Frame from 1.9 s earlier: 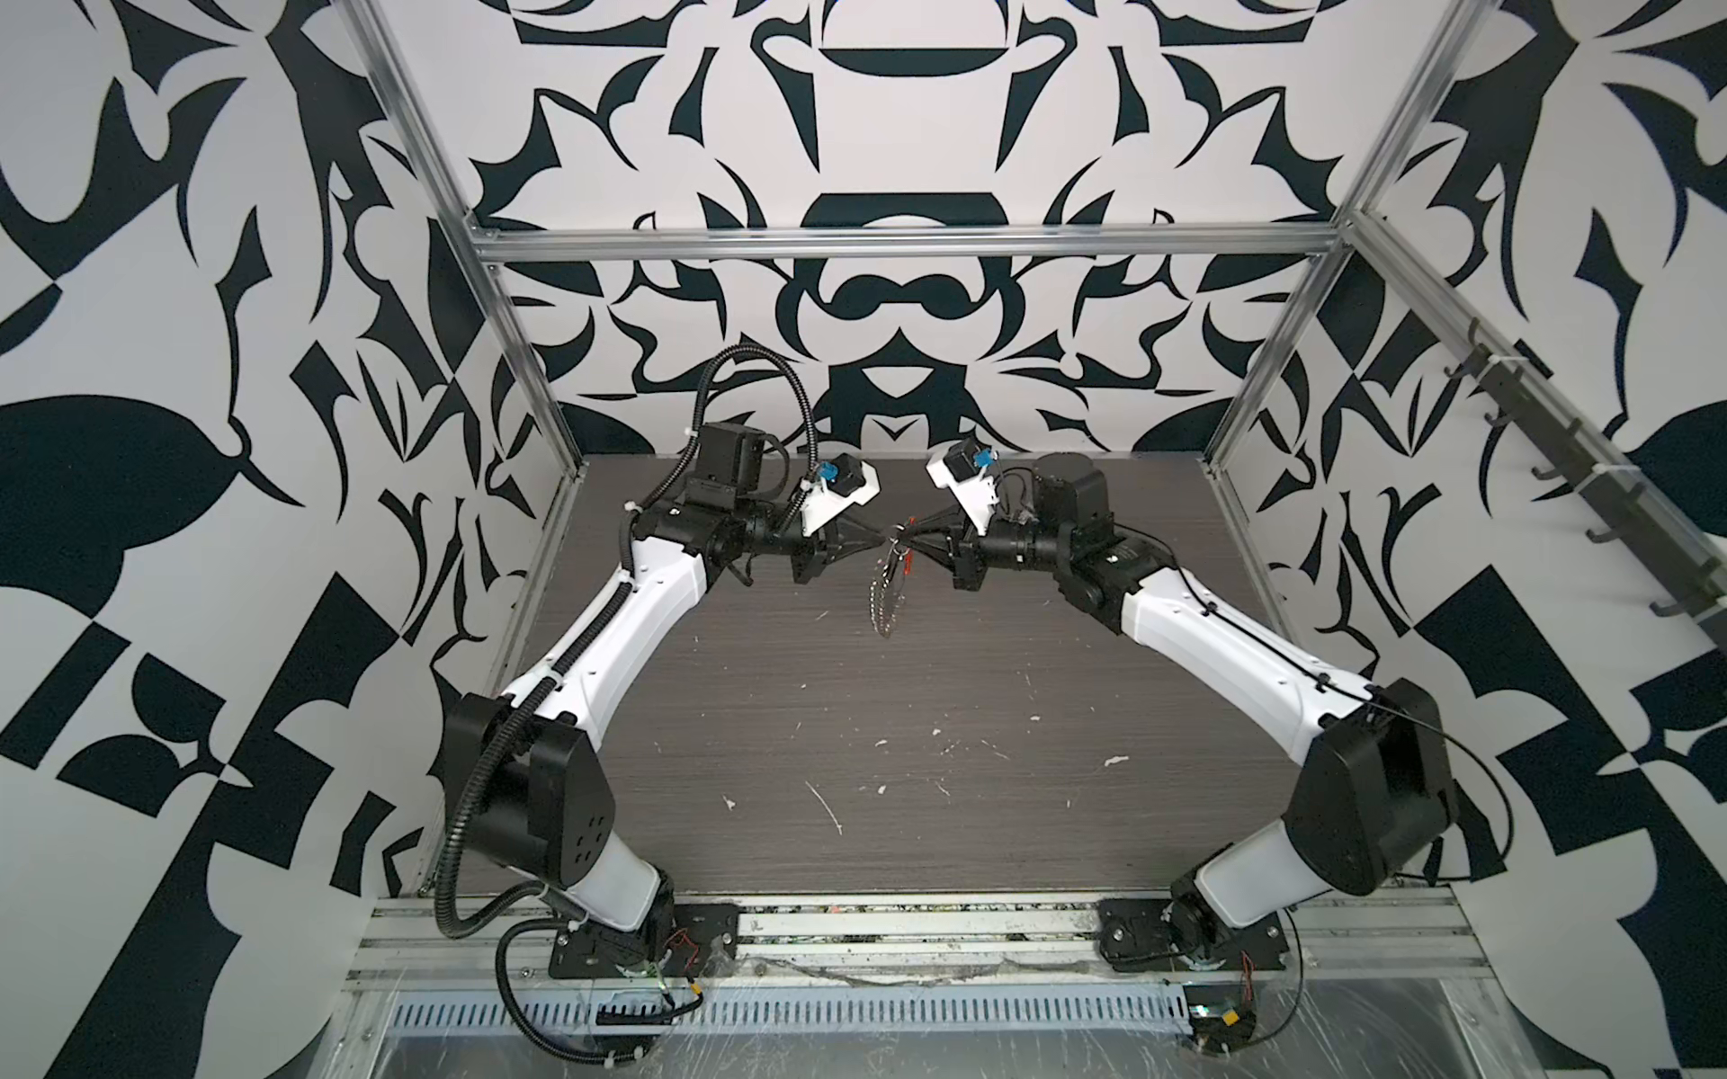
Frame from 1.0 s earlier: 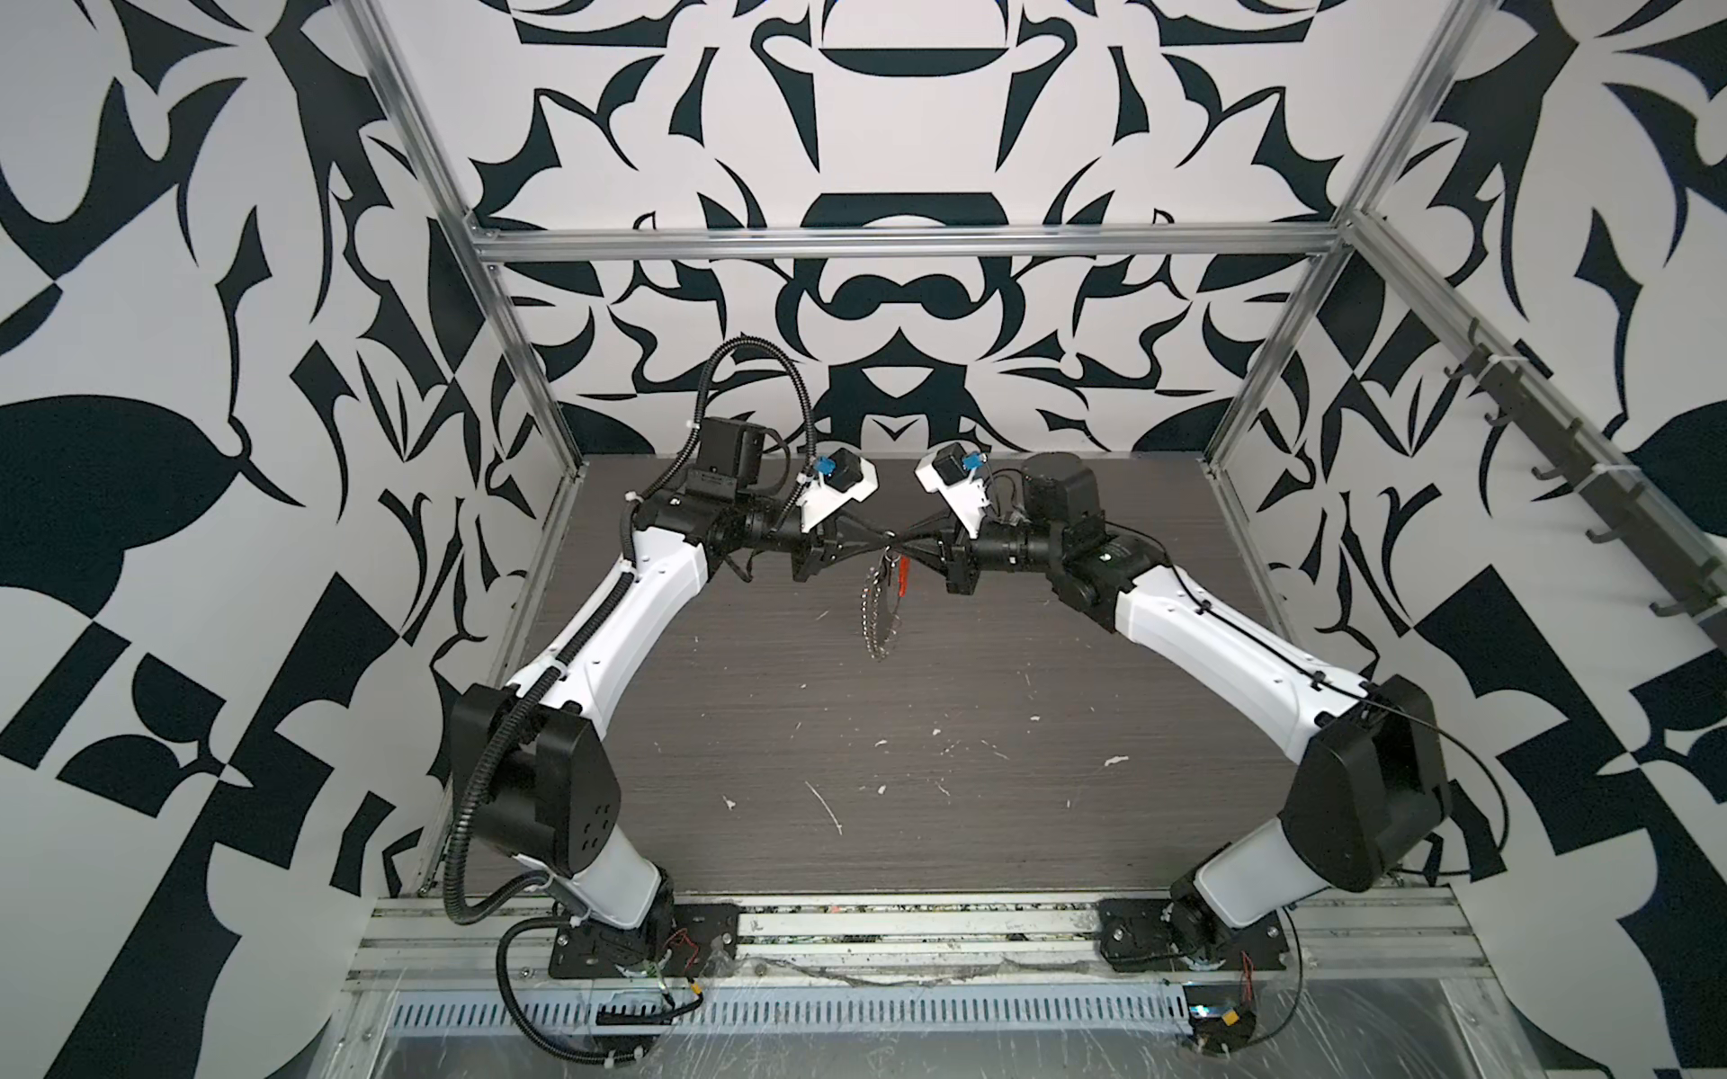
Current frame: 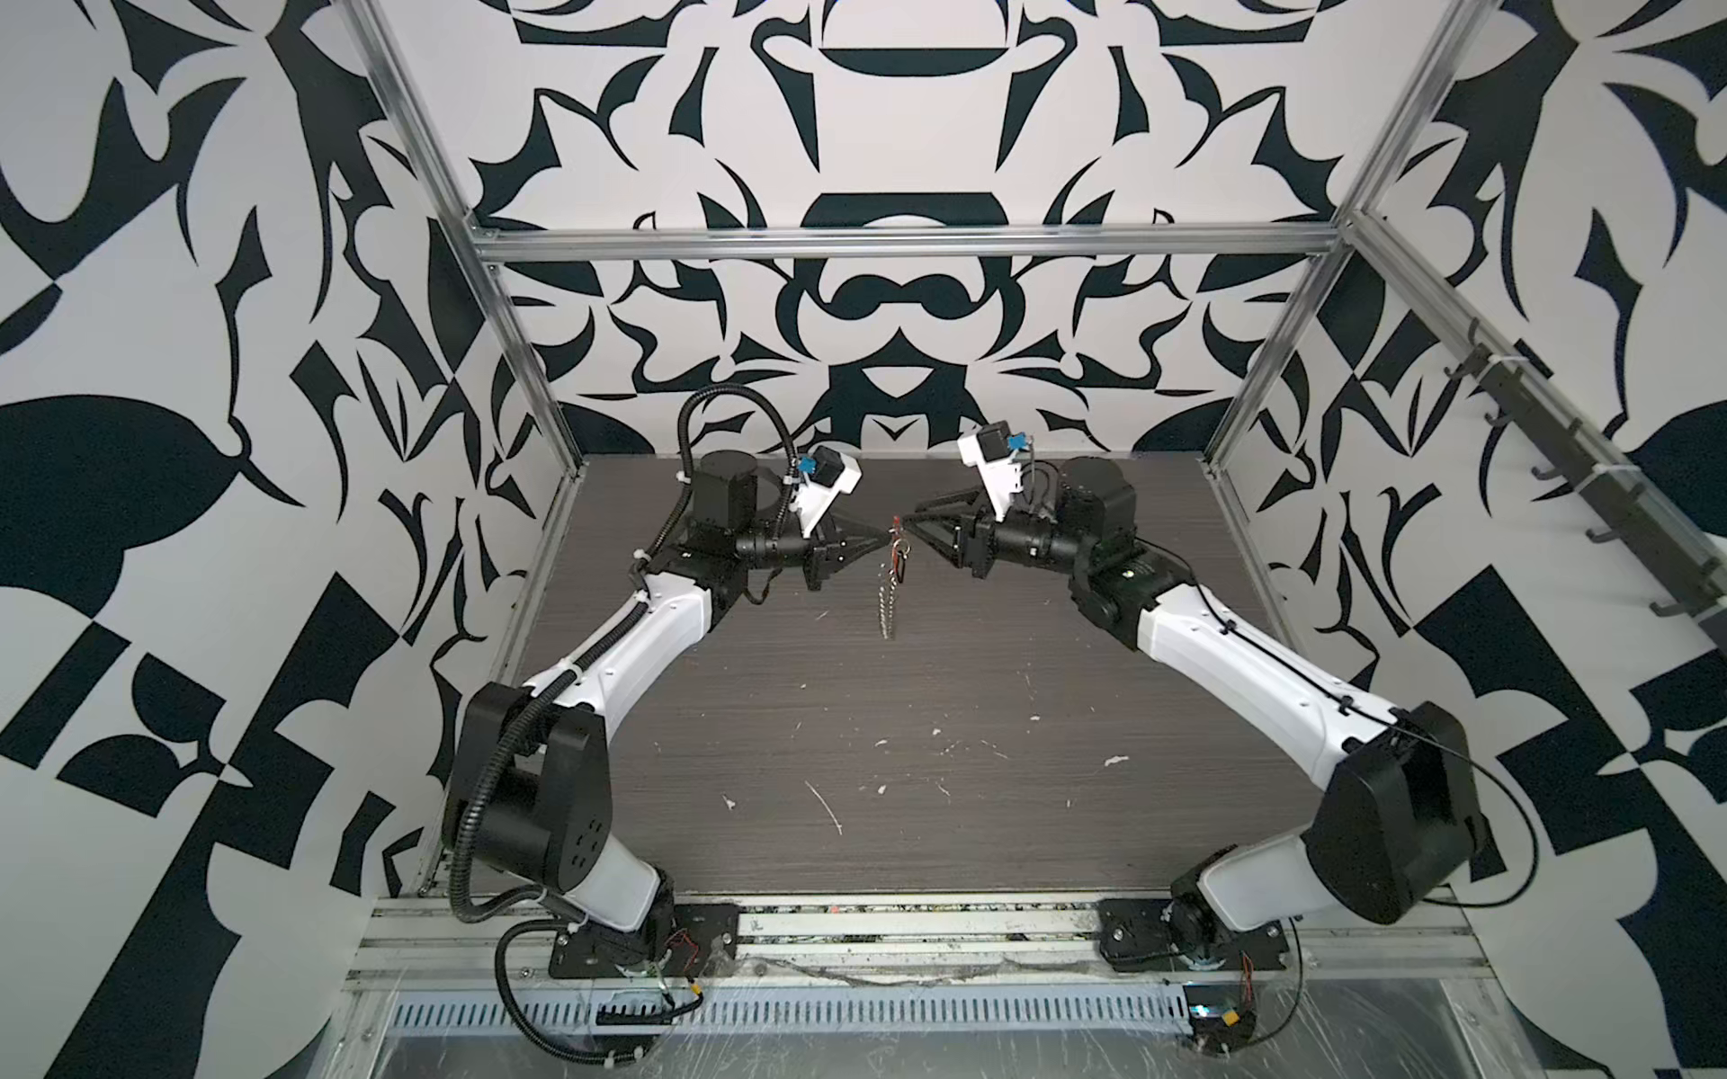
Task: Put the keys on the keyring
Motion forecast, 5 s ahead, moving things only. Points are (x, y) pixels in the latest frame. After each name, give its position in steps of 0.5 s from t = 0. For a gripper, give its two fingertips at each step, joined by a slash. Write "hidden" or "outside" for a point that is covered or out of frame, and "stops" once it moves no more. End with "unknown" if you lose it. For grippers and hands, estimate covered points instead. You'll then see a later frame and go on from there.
metal keyring with red handle: (890, 577) (877, 583) (886, 571) (890, 560) (875, 556) (867, 533) (879, 549) (895, 565) stops
key with black tag: (901, 561) (893, 558) (893, 548) (891, 538) (883, 532) (880, 521) (890, 531) (898, 549) (903, 547) (906, 538) (907, 530)
robot's left gripper: (889, 536)/(889, 536) (884, 524)/(884, 524) (882, 506)/(882, 506) (883, 503)/(883, 503) (881, 498)/(881, 498) (877, 487)/(877, 487) (885, 497)/(885, 497) (890, 517)/(890, 517) (894, 528)/(894, 528) (897, 506)/(897, 506) (895, 496)/(895, 496)
robot's right gripper: (906, 518)/(916, 508) (912, 497)/(918, 496) (904, 509)/(906, 508) (901, 509)/(901, 509) (887, 507)/(887, 507) (881, 500)/(881, 500) (899, 502)/(899, 502) (914, 513)/(914, 513) (915, 521)/(915, 521) (913, 510)/(913, 510) (897, 512)/(900, 512)

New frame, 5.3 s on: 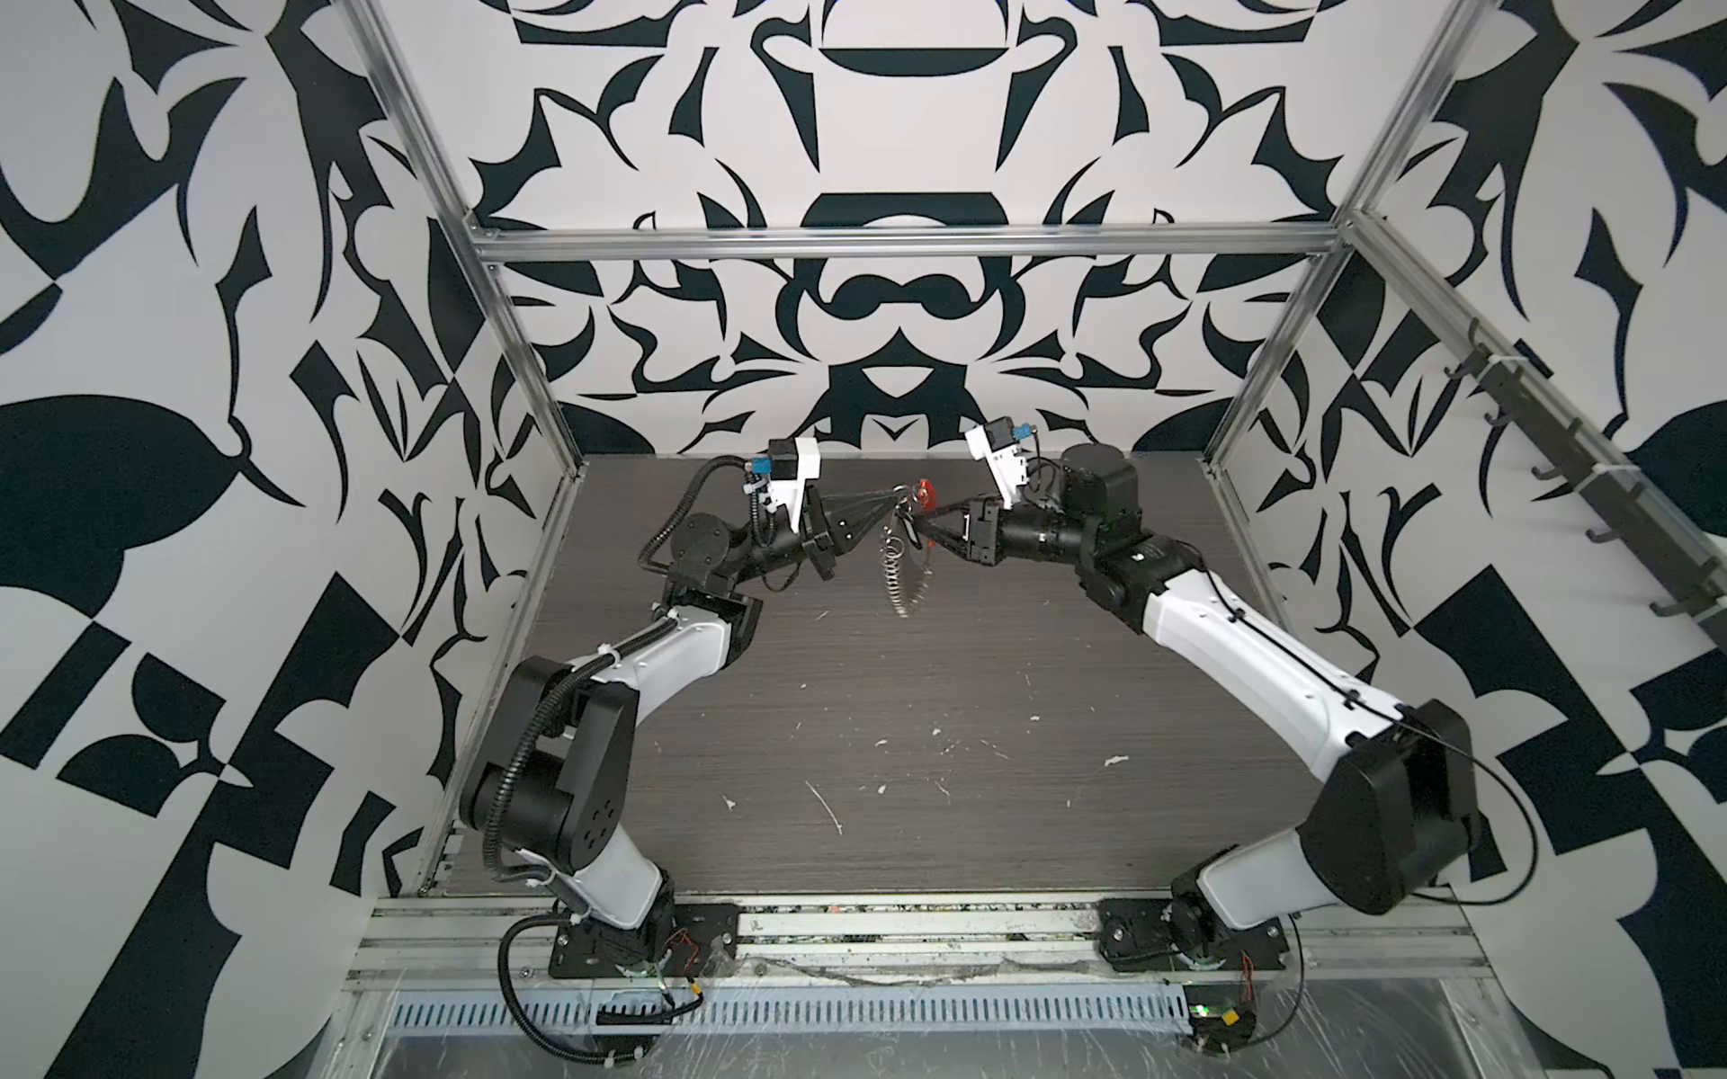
key with black tag: (912, 531) (910, 536) (907, 533) (905, 528) (905, 525) (907, 525) (909, 524) (913, 530) (900, 552) stops
robot's left gripper: (897, 497)/(897, 497) (898, 501)/(898, 501) (900, 496)/(900, 496) (894, 491)/(894, 491) (895, 485)/(895, 485) (896, 484)/(896, 484) (897, 486)/(897, 486) (884, 489)/(888, 498) (876, 492)/(882, 507) (880, 517)/(885, 532) (881, 518)/(886, 533)
robot's right gripper: (914, 520)/(921, 517) (919, 492)/(926, 486) (911, 489)/(916, 484) (921, 486)/(925, 480) (911, 489)/(913, 484) (905, 492)/(906, 489) (905, 491)/(905, 491) (907, 504)/(907, 504) (901, 526)/(901, 526) stops

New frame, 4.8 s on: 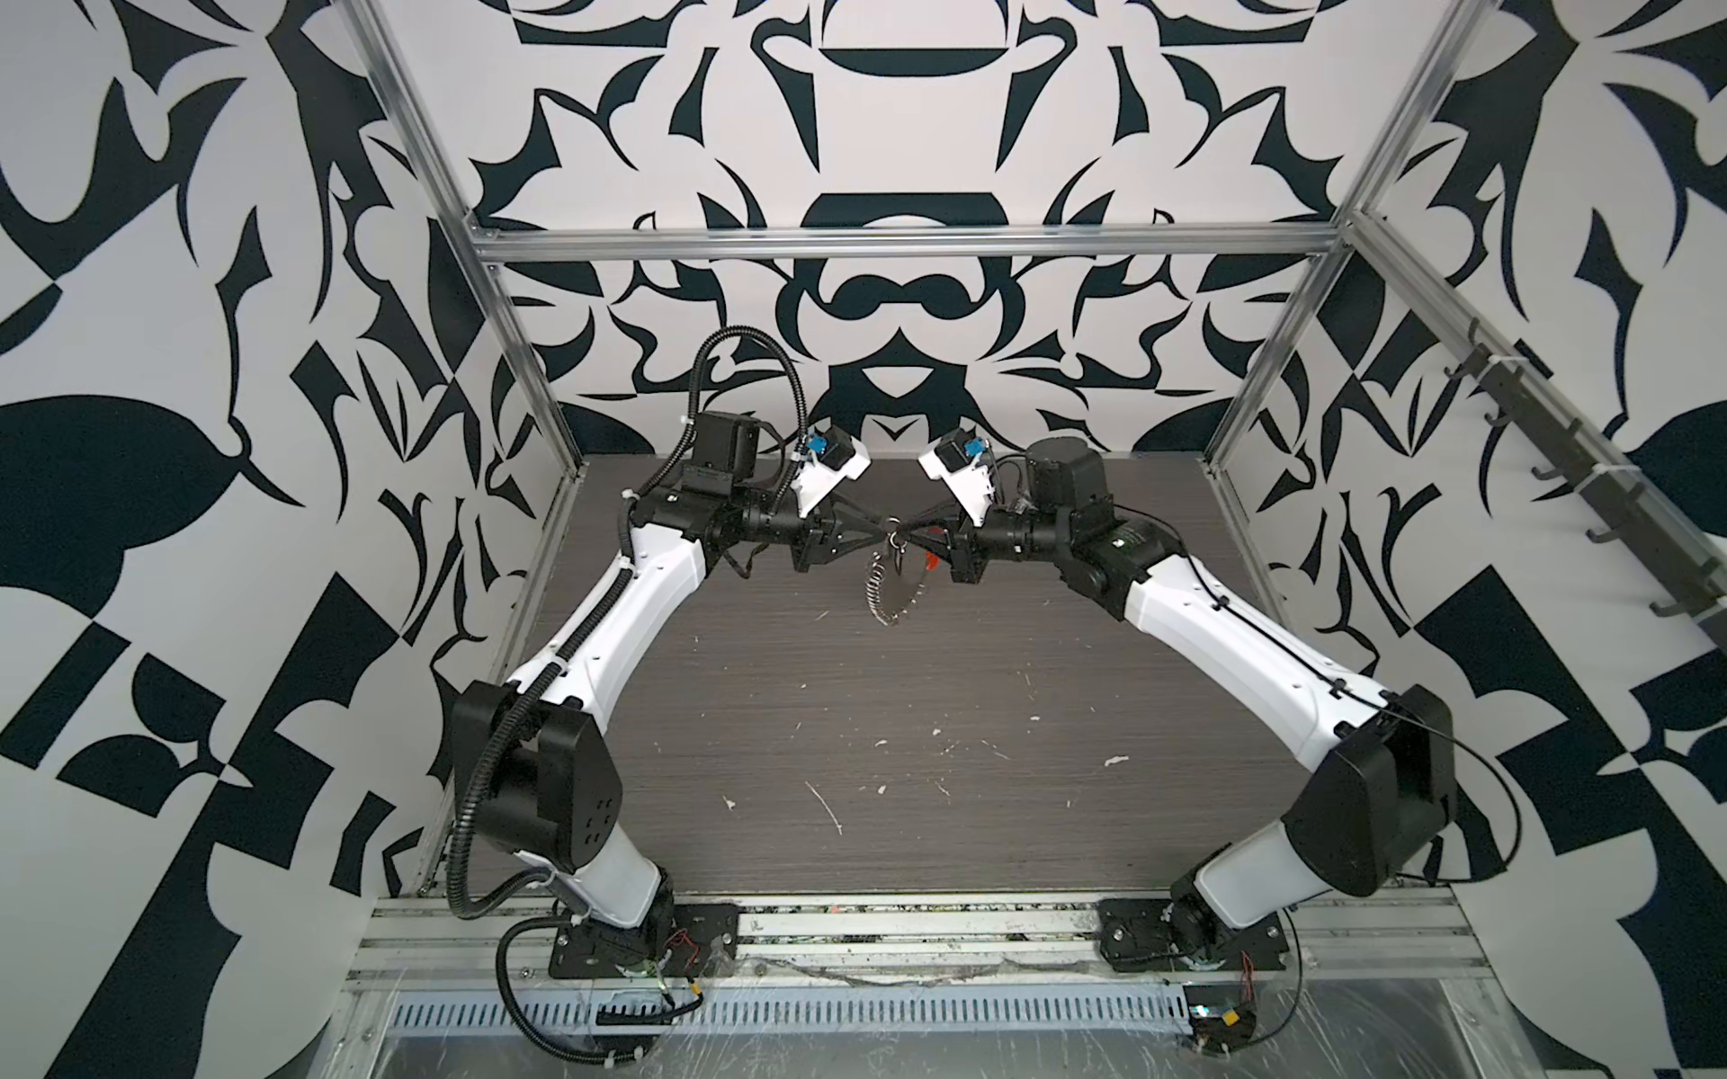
metal keyring with red handle: (899, 575) (885, 583) (888, 577) (888, 577) (894, 534) (872, 502) (874, 499) (873, 505) (890, 507) (892, 499) (877, 504)
key with black tag: (896, 561) (893, 564) (895, 562) (900, 560) (901, 510) (893, 477) stops
robot's left gripper: (880, 520)/(885, 535) (885, 518)/(888, 528) (890, 528)/(890, 529) (891, 532)/(891, 532) (887, 485)/(887, 485) (878, 449)/(878, 449) stops
robot's right gripper: (898, 530)/(898, 530) (894, 533)/(894, 533) (894, 533)/(894, 533) (907, 519)/(916, 509) (920, 513)/(925, 511) (866, 512)/(870, 512) (890, 498)/(895, 498) (936, 450)/(945, 449) (920, 442)/(925, 445) (902, 443)/(905, 444) (896, 449)/(898, 449)

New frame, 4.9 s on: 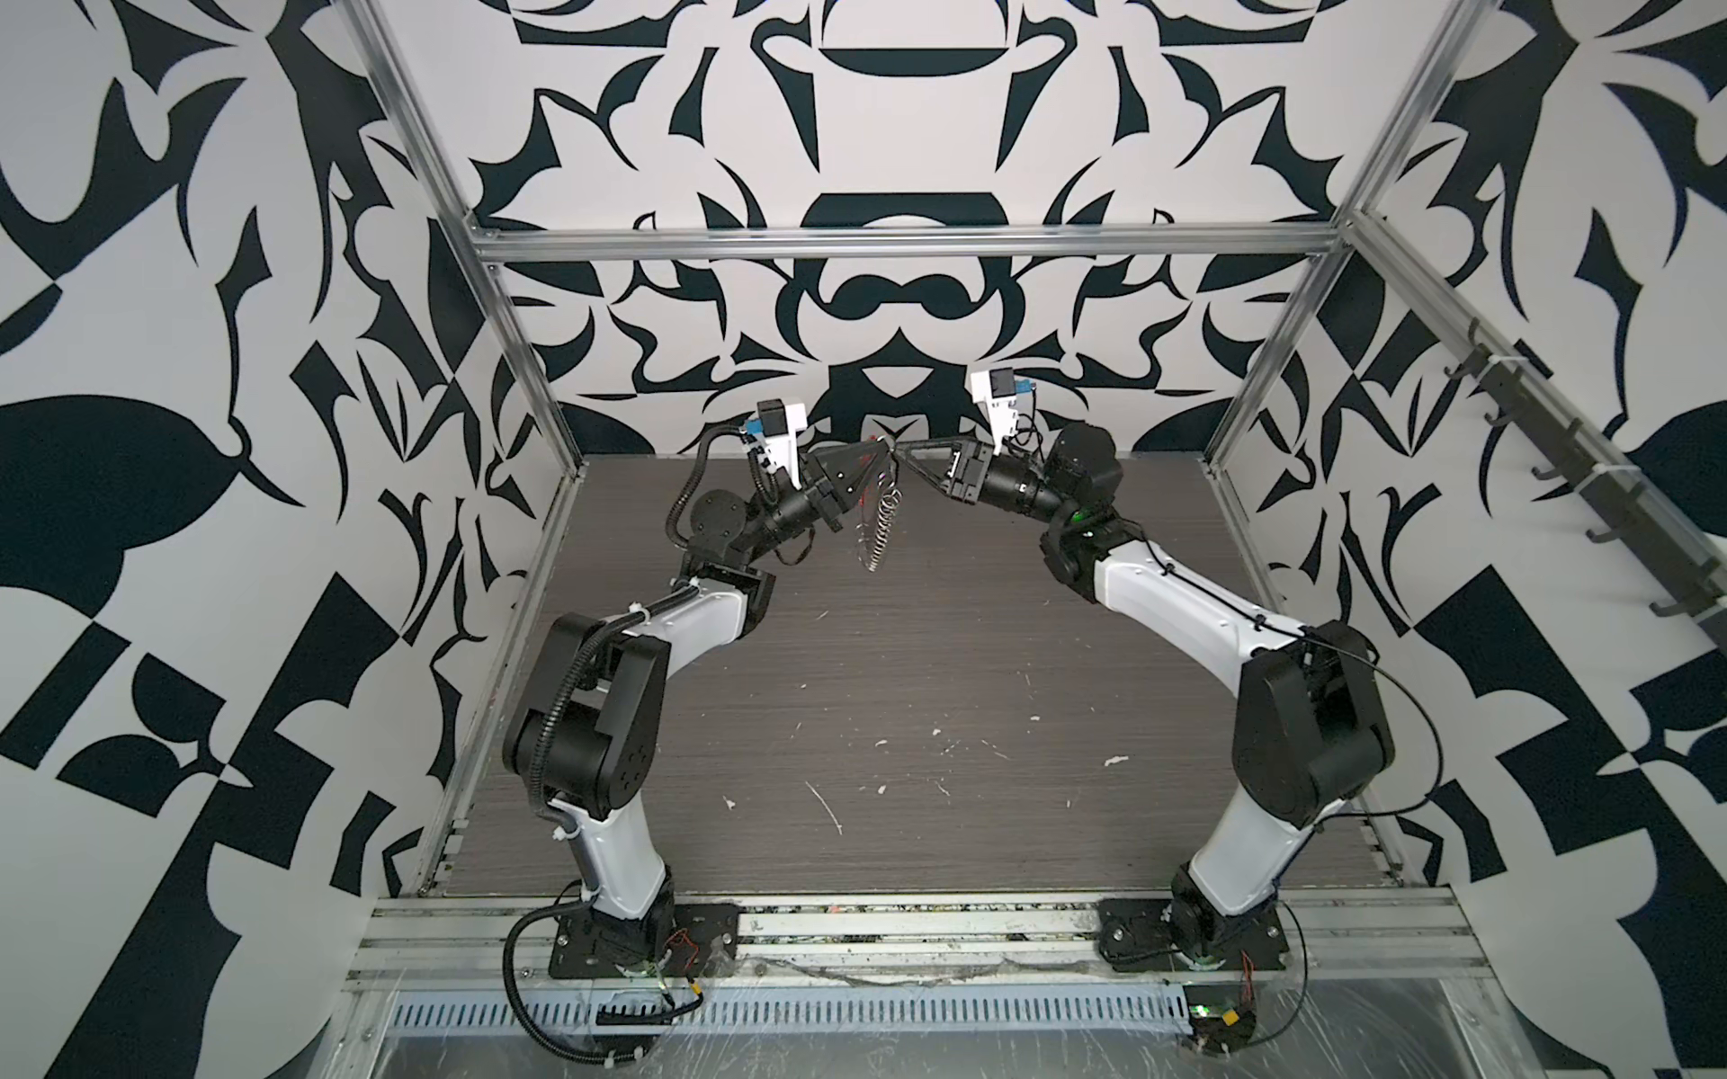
metal keyring with red handle: (877, 504) (879, 503) (881, 502) (889, 500) (892, 499) (886, 488) (904, 480) (882, 486) (877, 486) (887, 486) (896, 488)

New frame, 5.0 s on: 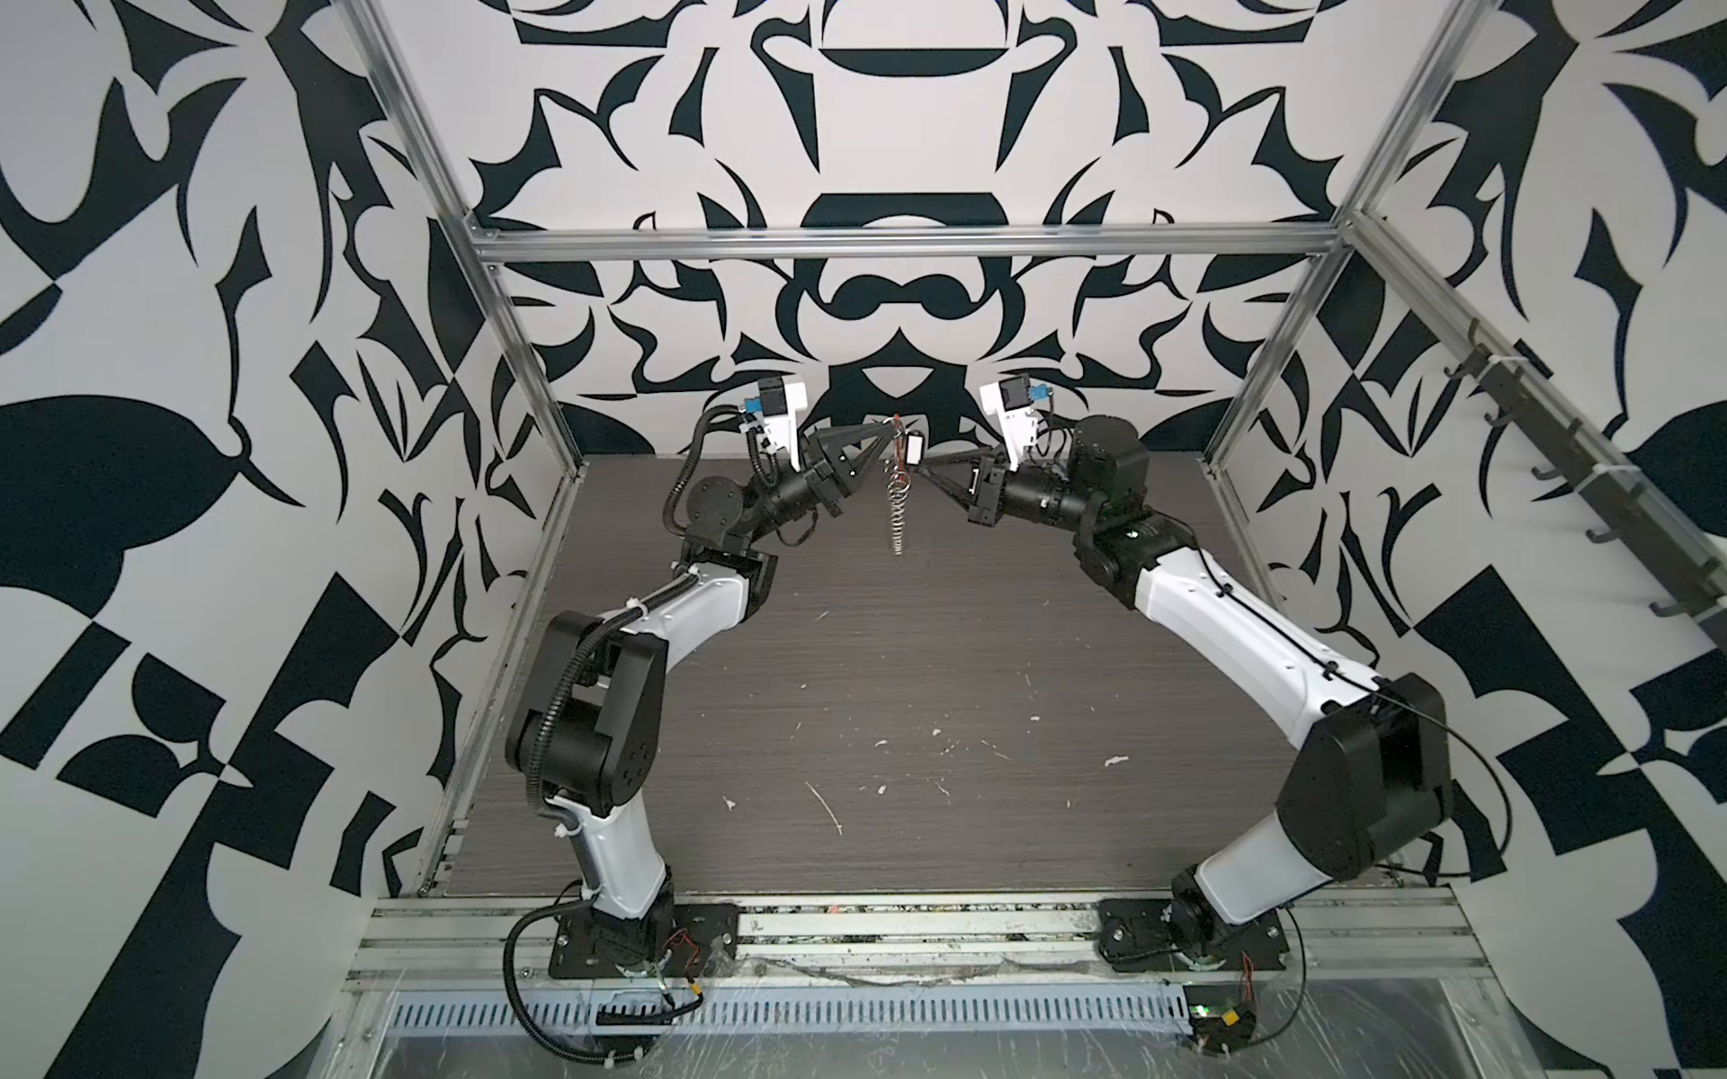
metal keyring with red handle: (896, 488) (880, 482) (907, 491) (888, 491) (899, 494) (867, 566) (822, 629) (807, 648) (833, 640) stops
key with black tag: (915, 448) (901, 460) (915, 453) (915, 456) (912, 475) (877, 552) (832, 613) (802, 624) hidden hidden hidden
robot's left gripper: (889, 426)/(889, 426) (889, 427)/(889, 427) (891, 429)/(891, 429) (893, 427)/(893, 427) (896, 437)/(896, 437) (875, 529)/(875, 529) (815, 601)/(815, 601) (837, 594)/(838, 595) (874, 560)/(894, 570) (782, 554)/(842, 581) (738, 606)/(803, 620)
robot's right gripper: (922, 464)/(922, 464) (902, 481)/(902, 481) (925, 468)/(925, 468) (925, 472)/(925, 472) (922, 490)/(925, 488) (964, 564)/(976, 561) (971, 580)/(983, 578) (971, 578)/(983, 576) (998, 584)/(1011, 582) (1002, 572)/(1020, 572) (1036, 557)/(1083, 559)

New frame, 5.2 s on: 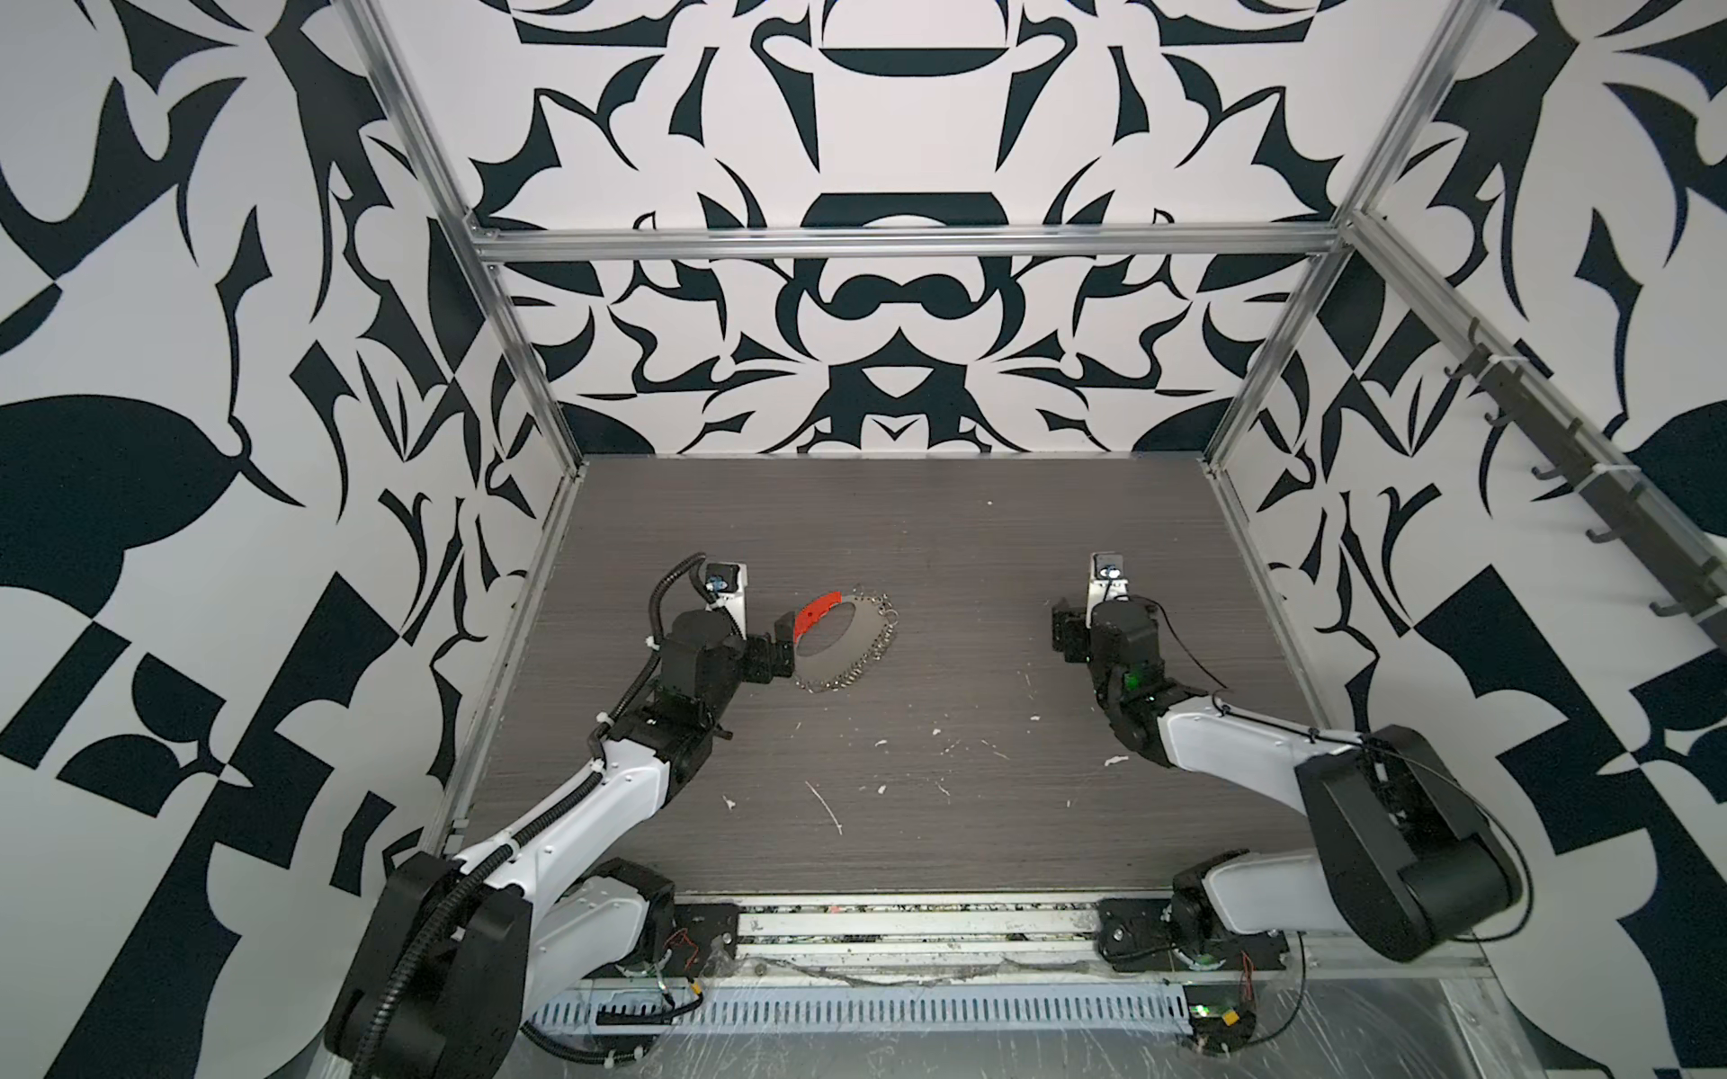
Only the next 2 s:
robot's left gripper: (725, 608)/(792, 615) (685, 600)/(756, 598) (648, 592)/(722, 587) (644, 596)/(717, 591) (615, 641)/(685, 628)
robot's right gripper: (1066, 599)/(1124, 598) (1088, 588)/(1156, 584) (1096, 614)/(1164, 614) stops

